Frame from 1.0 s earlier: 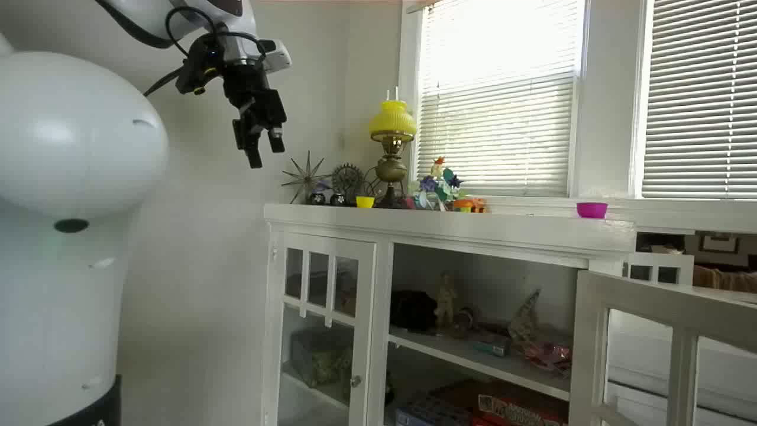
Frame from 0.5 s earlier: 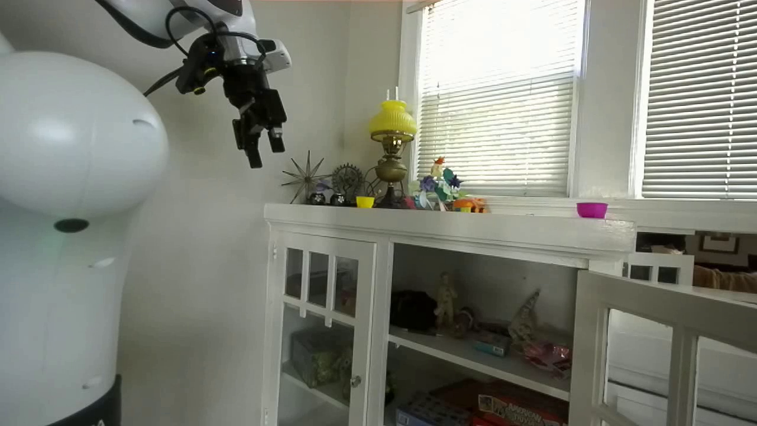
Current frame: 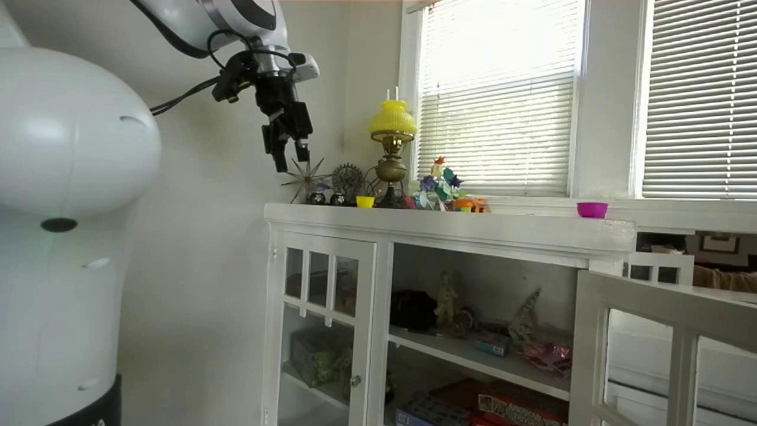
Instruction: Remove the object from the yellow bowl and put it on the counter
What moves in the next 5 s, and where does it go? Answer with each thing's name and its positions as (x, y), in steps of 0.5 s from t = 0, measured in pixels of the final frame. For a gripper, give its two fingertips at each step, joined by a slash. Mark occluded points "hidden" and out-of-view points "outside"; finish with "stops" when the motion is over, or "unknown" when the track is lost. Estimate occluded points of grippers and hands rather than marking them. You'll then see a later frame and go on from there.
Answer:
gripper: (305, 161)/(285, 172) (336, 162)/(322, 167) (343, 163)/(334, 167) (340, 175)/(334, 178) (342, 189)/(336, 189) (360, 189)/(352, 188) (365, 186)/(358, 183) (364, 189)/(359, 186) (374, 189)/(368, 186) (379, 194)/(373, 191) (380, 198)/(377, 196)

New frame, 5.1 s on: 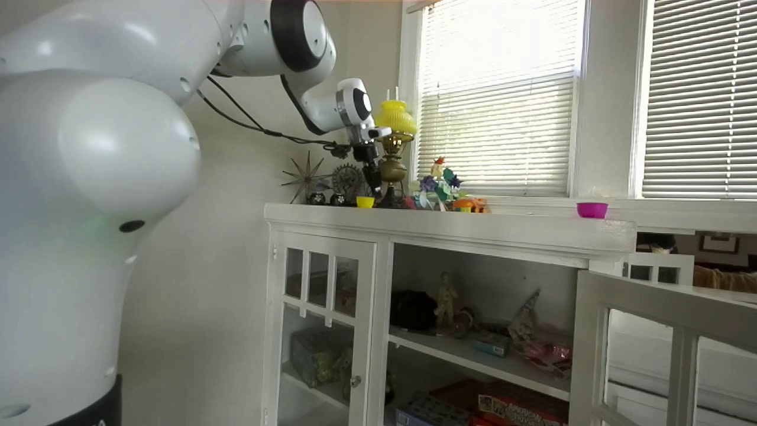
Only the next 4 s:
small yellowish object: hidden (377, 194) (388, 189) (404, 181) (414, 193) (411, 202) stops
gripper: (380, 198)/(377, 196) (377, 194)/(376, 194) (381, 183)/(381, 183) (402, 177)/(401, 177) (415, 191)/(414, 191) (414, 202)/(412, 201) (415, 196)/(411, 195) (398, 153)/(390, 155) (379, 119)/(363, 126)

